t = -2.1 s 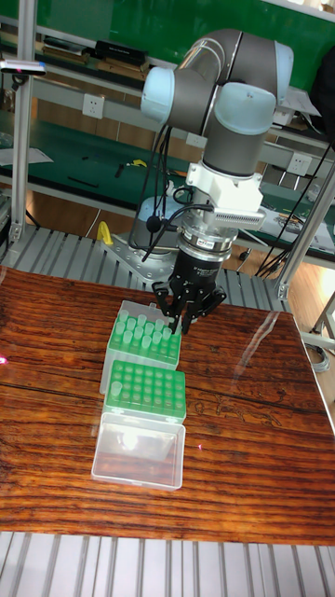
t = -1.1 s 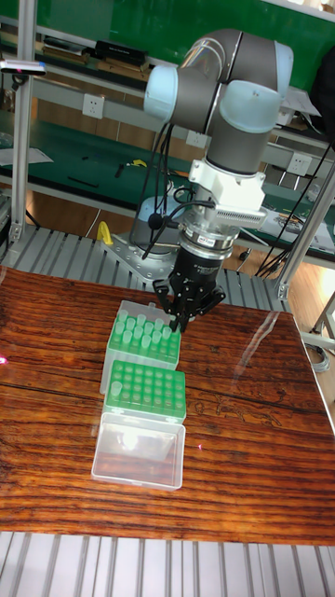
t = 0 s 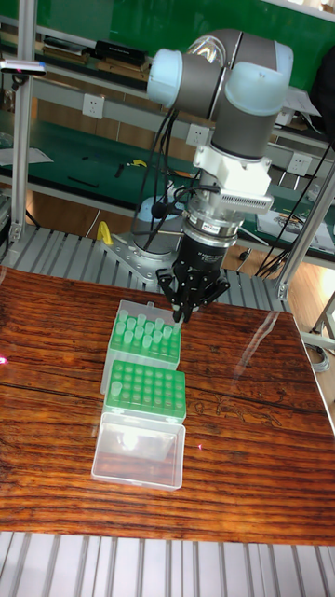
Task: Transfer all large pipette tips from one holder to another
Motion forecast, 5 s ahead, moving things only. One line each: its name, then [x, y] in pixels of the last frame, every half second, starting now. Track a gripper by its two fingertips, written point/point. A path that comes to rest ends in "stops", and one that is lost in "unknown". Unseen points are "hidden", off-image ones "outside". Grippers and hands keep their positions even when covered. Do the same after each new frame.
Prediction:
translucent large pipette tip: [174, 339] [175, 333] [176, 327] [176, 322] [177, 316] [179, 313] [180, 309] [181, 304] [179, 296] [178, 287] [180, 281]
black two-finger gripper: [177, 321]/[186, 322] [178, 314]/[187, 314] [179, 307]/[188, 307] [180, 301]/[189, 302] [182, 295]/[191, 296] [183, 290]/[192, 291] [184, 285]/[194, 286] [185, 280]/[195, 281] [184, 269]/[194, 270] [183, 259]/[193, 260] [183, 252]/[194, 253]

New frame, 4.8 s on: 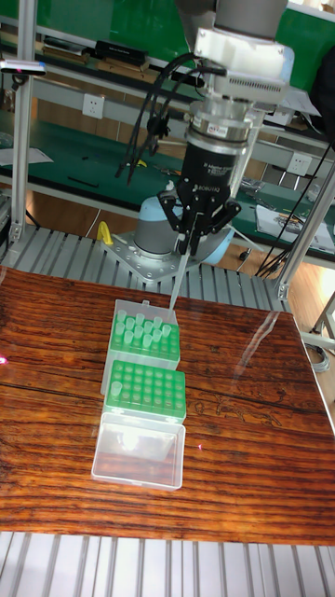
translucent large pipette tip: [178, 282] [182, 279] [185, 278] [183, 278] [182, 283] [179, 297] [169, 306] [165, 318] [161, 331] [158, 340] [156, 347]
black two-finger gripper: [183, 254]/[193, 255] [184, 248]/[195, 249] [186, 244]/[197, 245] [184, 244]/[195, 245] [184, 247]/[195, 248] [181, 261]/[193, 262] [173, 273]/[184, 273] [169, 285]/[181, 286] [166, 298]/[178, 298] [163, 309]/[176, 309] [161, 316]/[173, 316]

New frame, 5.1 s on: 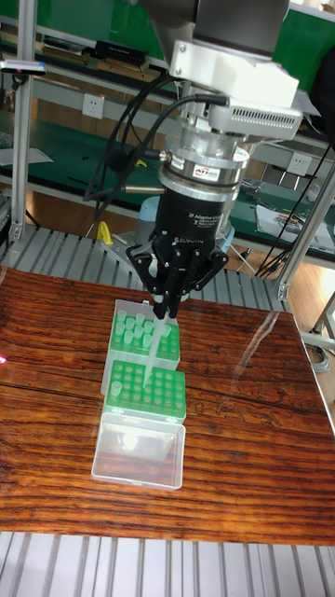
translucent large pipette tip: [155, 348] [153, 354] [152, 355] [151, 356] [150, 356] [149, 358] [149, 359] [148, 361] [148, 361] [148, 361] [147, 368]
black two-finger gripper: [160, 318]/[172, 317] [159, 325]/[171, 325] [158, 327]/[170, 326] [157, 328]/[169, 327] [156, 328]/[168, 327] [155, 329]/[167, 329] [155, 331]/[167, 330] stops

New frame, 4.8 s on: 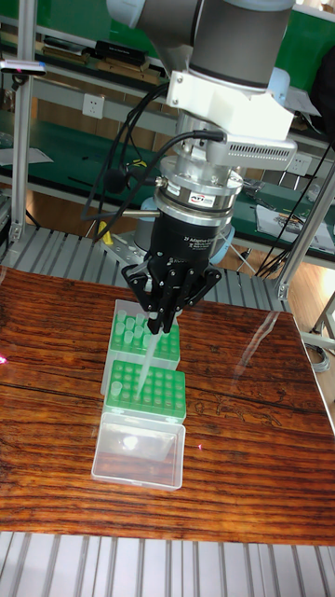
translucent large pipette tip: [149, 361] [141, 389] [135, 410] stops
black two-finger gripper: [154, 334]/[166, 333] [154, 332]/[168, 331] [153, 331]/[169, 330] [154, 329]/[170, 328] [159, 324]/[174, 323] [162, 320]/[175, 319] [165, 323]/[177, 322] [163, 327]/[176, 326] [152, 335]/[165, 333] [141, 342]/[155, 340] [141, 343]/[156, 342]

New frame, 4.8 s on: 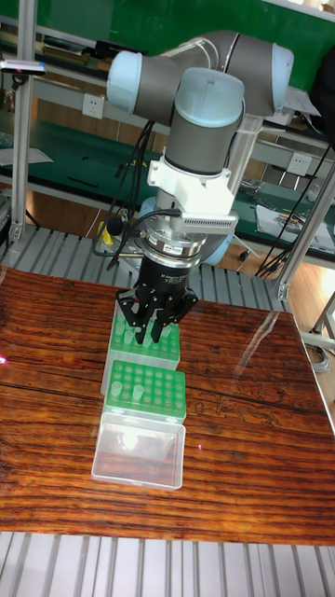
translucent large pipette tip: [143, 360] [143, 360] [143, 360] [144, 359] [144, 359] [143, 360] [143, 360] [143, 357] [143, 354] [142, 350] [141, 345]
black two-finger gripper: [140, 343]/[155, 342] [142, 344]/[157, 343] [142, 345]/[158, 344] [141, 345]/[157, 344] [141, 345]/[155, 344] [142, 345]/[154, 344] [143, 345]/[153, 345] [143, 342]/[153, 341] [143, 338]/[153, 338] [143, 334]/[153, 334] [143, 326]/[153, 326]

